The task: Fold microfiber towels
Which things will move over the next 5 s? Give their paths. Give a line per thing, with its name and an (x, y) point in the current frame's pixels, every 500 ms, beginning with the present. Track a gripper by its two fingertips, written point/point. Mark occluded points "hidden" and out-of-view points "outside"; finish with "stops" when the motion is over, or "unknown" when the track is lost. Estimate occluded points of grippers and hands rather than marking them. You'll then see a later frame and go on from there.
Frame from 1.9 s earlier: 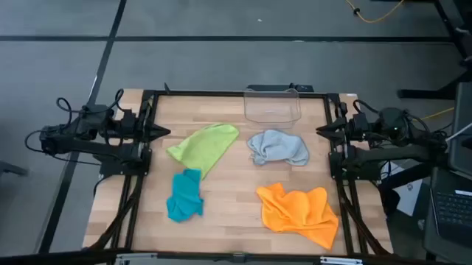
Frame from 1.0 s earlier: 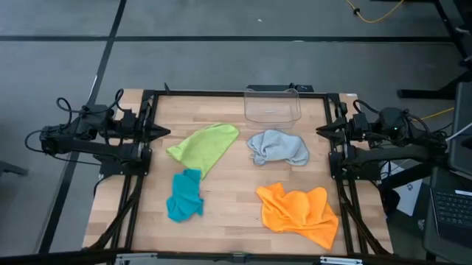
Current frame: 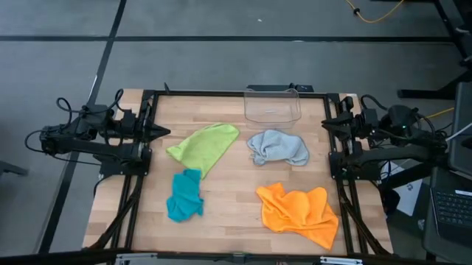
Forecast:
robot's left gripper: (172, 132)/(172, 132) (171, 130)/(171, 130) (170, 131)/(170, 131) (185, 122)/(185, 127) (199, 129)/(200, 134) (211, 138)/(212, 143) (223, 144)/(224, 149) stops
robot's right gripper: (321, 125)/(321, 121) (309, 123)/(309, 120) (294, 115)/(298, 106) (279, 136)/(281, 125) (265, 159)/(265, 149) (258, 173)/(257, 163) (258, 169)/(259, 160) (254, 168)/(255, 162) (253, 164)/(253, 164) (251, 142)/(251, 142) (257, 110)/(257, 110)

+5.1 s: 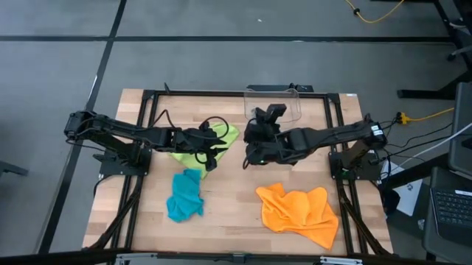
grey microfiber towel: (270, 149) (251, 164) (254, 170) (254, 165) (254, 160) (257, 151) (263, 148) stops
robot's left gripper: (227, 144)/(228, 149) (229, 146)/(230, 151) (244, 161)/(244, 166) (253, 160)/(253, 165) (253, 155)/(254, 163) (252, 154)/(254, 162) (250, 155)/(252, 163) (248, 157)/(249, 165) (244, 159)/(246, 166) (241, 161)/(243, 168) (241, 161)/(242, 168)
robot's right gripper: (256, 110)/(256, 110) (264, 162)/(264, 162) (267, 148)/(267, 148) (266, 142)/(266, 142) (264, 137)/(264, 137) (260, 131)/(260, 131) (275, 112)/(275, 112) stops

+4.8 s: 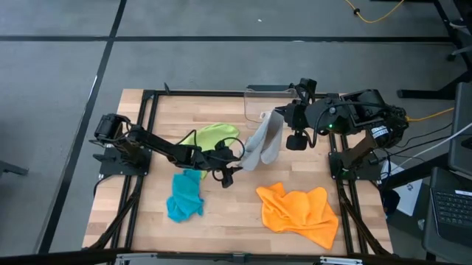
grey microfiber towel: (262, 144) (262, 144) (260, 144) (248, 145) (240, 135) (238, 143) (224, 124) stops
robot's left gripper: (241, 161)/(242, 168) (241, 163)/(242, 166) (233, 152)/(233, 152) (206, 126)/(206, 126) (191, 110)/(191, 110) (183, 103)/(183, 103) (163, 92)/(163, 92) (172, 100)/(172, 100) stops
robot's right gripper: (276, 110)/(276, 110) (276, 110)/(276, 110) (279, 111)/(279, 111) (282, 113)/(282, 112) (281, 123)/(281, 123) (280, 127)/(280, 127) (277, 113)/(277, 113) (271, 116)/(271, 116) (268, 112)/(268, 111) (277, 97)/(277, 96) (272, 106)/(272, 106)

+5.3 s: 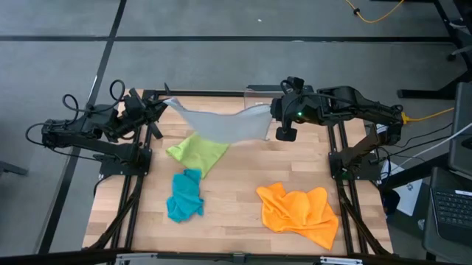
grey microfiber towel: (223, 124) (223, 117) (223, 129) (221, 158) (222, 169) (222, 172) (222, 175) (222, 176) stops
robot's left gripper: (172, 100)/(172, 100) (168, 94)/(168, 94) (176, 111)/(176, 111) (180, 142)/(180, 142) (180, 162)/(180, 162) (183, 176)/(183, 176) (189, 173)/(189, 173) (187, 167)/(187, 167) (186, 168)/(186, 168) (182, 184)/(182, 184) (179, 190)/(179, 190)
robot's right gripper: (272, 106)/(272, 106) (275, 96)/(275, 96) (267, 130)/(267, 130) (270, 163)/(270, 163) (265, 186)/(265, 186) (265, 200)/(265, 200) (259, 190)/(259, 190) (259, 196)/(259, 196) (258, 207)/(258, 207) (258, 208)/(258, 208) (256, 216)/(256, 216)

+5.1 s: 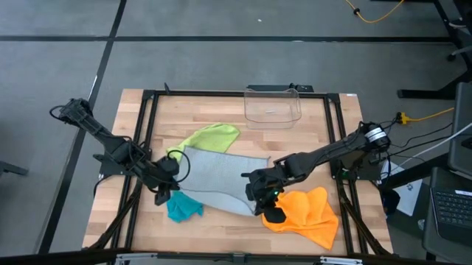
robot's left gripper: (180, 188)/(180, 188) (182, 168)/(182, 168) (180, 154)/(180, 154) (183, 151)/(183, 151) (185, 151)/(185, 151) (184, 150)/(186, 152) (191, 147)/(194, 152) (200, 158)/(202, 162) stops
robot's right gripper: (256, 215)/(256, 215) (256, 183)/(256, 183) (258, 171)/(258, 170) (263, 162)/(263, 162) (262, 161)/(262, 161) (262, 163)/(263, 159) (266, 162)/(266, 156) (268, 169)/(268, 164) (250, 174)/(249, 169) (275, 183)/(276, 178) (280, 205)/(282, 200)

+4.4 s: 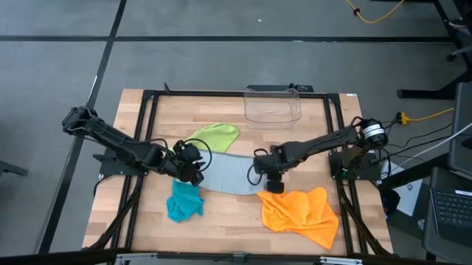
orange microfiber towel: (299, 213) (299, 213) (299, 213) (302, 218) (276, 223) (219, 216) (199, 215) (198, 215) (202, 215) (206, 217) (210, 220)
robot's left gripper: (203, 159)/(205, 163) (203, 158)/(205, 162) (202, 158)/(204, 162) (202, 158)/(204, 162) (202, 158)/(204, 162) (202, 147)/(204, 152) stops
robot's right gripper: (271, 178)/(272, 173) (279, 202)/(281, 197) (278, 210)/(280, 205) (295, 220)/(295, 219) (267, 225)/(267, 225) (220, 206)/(220, 206) (190, 214)/(190, 213) (195, 222)/(192, 215) (205, 217)/(201, 209) (203, 209)/(201, 202) (238, 184)/(239, 178)

